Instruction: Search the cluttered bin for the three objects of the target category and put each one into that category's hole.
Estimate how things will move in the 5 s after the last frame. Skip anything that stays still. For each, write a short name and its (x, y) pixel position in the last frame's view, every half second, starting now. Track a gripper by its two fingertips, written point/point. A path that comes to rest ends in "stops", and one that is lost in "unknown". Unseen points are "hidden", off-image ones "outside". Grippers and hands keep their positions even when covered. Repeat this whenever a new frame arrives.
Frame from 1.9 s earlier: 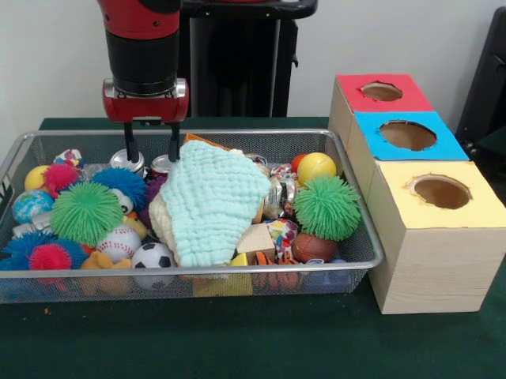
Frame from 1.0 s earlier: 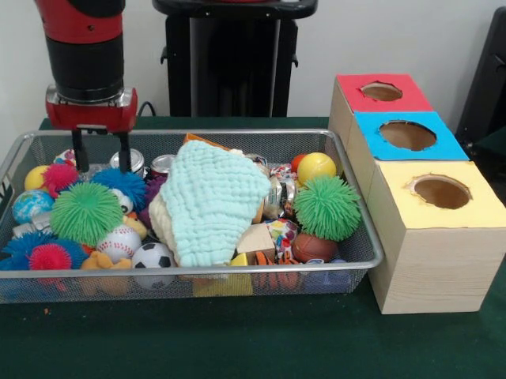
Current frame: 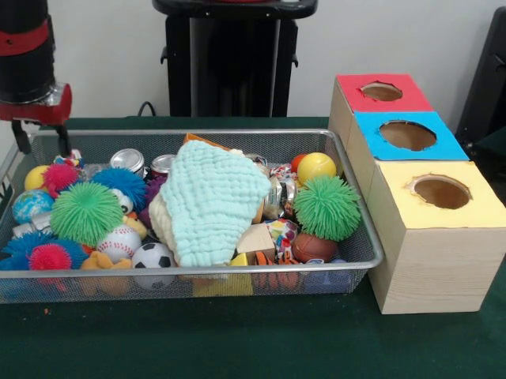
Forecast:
crushed clear plastic bottle: (95, 176) (95, 176) (95, 176) (95, 176) (95, 176) (95, 176) (95, 176) (95, 176) (94, 177) (89, 178) (85, 178)
robot gripper: (25, 152)/(66, 156) (37, 128)/(73, 130) (57, 126)/(91, 126) (74, 141)/(106, 139) (83, 144)/(114, 142) (75, 132)/(108, 132) (71, 133)/(107, 133) (86, 154)/(121, 152) (90, 164)/(126, 163) (74, 170)/(109, 171) (63, 173)/(98, 175)

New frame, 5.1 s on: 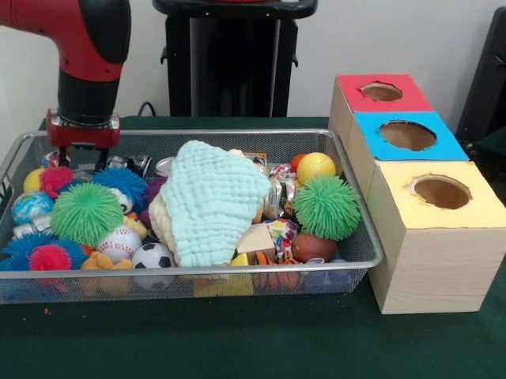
robot gripper: (63, 173)/(98, 175) (67, 176)/(94, 176) (67, 176)/(92, 177) (75, 172)/(93, 172) (86, 169)/(99, 168) (102, 174)/(118, 172) (107, 170)/(142, 169) (98, 167)/(136, 166) (79, 163)/(116, 160) (71, 165)/(108, 162) (80, 167)/(115, 164)

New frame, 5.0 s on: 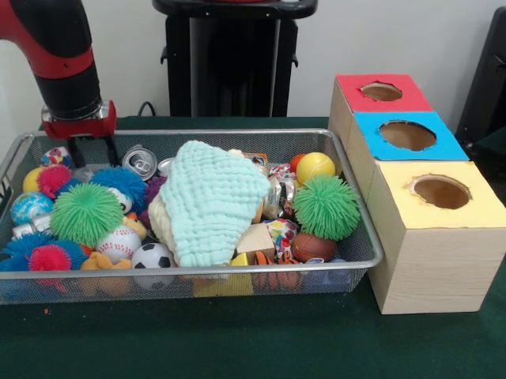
robot gripper: (80, 167)/(115, 164) (73, 166)/(108, 164) (68, 167)/(104, 165) (72, 170)/(108, 168) (73, 174)/(109, 171) (68, 178)/(105, 175) (75, 179)/(110, 175) (79, 179)/(115, 174) (84, 179)/(120, 174) (89, 180)/(124, 175) (93, 178)/(129, 174)

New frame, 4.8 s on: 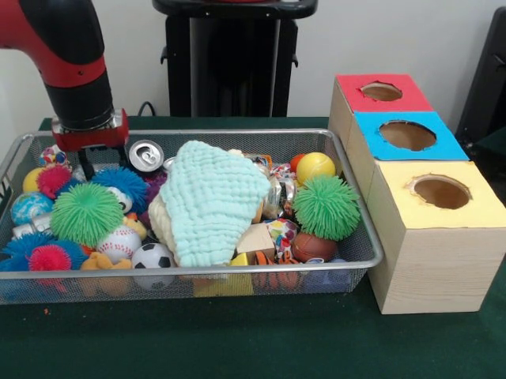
crushed clear plastic bottle: (95, 176) (95, 176) (98, 175) (98, 175) (92, 177) (85, 179) (80, 169) (65, 145) (102, 133) (209, 137) (284, 132)
black drink can: (145, 162) (150, 162) (156, 162) stops
robot gripper: (91, 179)/(126, 174) (95, 177)/(131, 173) (102, 175)/(138, 171) (96, 180)/(132, 176) (88, 186)/(120, 184) (85, 189)/(109, 187) (85, 172)/(109, 173) (72, 143)/(99, 148) (108, 132)/(137, 138) (214, 136)/(243, 144) (292, 129)/(318, 137)

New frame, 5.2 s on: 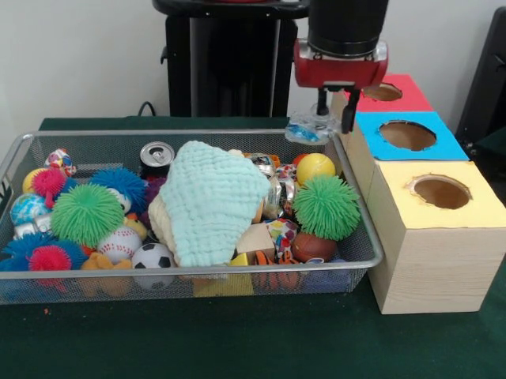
crushed clear plastic bottle: (312, 126) (352, 89) (364, 99) (370, 125) (391, 122) (386, 128) (378, 128) (376, 126) (379, 122) (390, 119) (395, 125)
robot gripper: (321, 123)/(346, 132) (361, 87)/(387, 99) (372, 97)/(398, 110) (377, 122)/(402, 133) (400, 118)/(425, 130) (395, 126)/(417, 138) (383, 130)/(425, 141) (383, 129)/(424, 141) (386, 122)/(427, 134) (397, 119)/(437, 131) (401, 126)/(441, 137)

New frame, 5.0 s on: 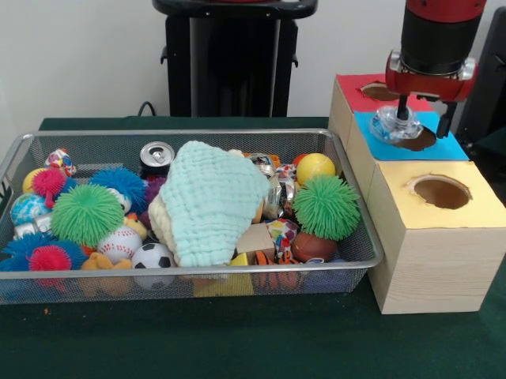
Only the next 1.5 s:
crushed clear plastic bottle: (395, 125) (407, 135) hidden hidden
robot gripper: (401, 126)/(441, 137) (425, 122)/(468, 133) (442, 104)/(485, 115) (402, 109)/(445, 118)

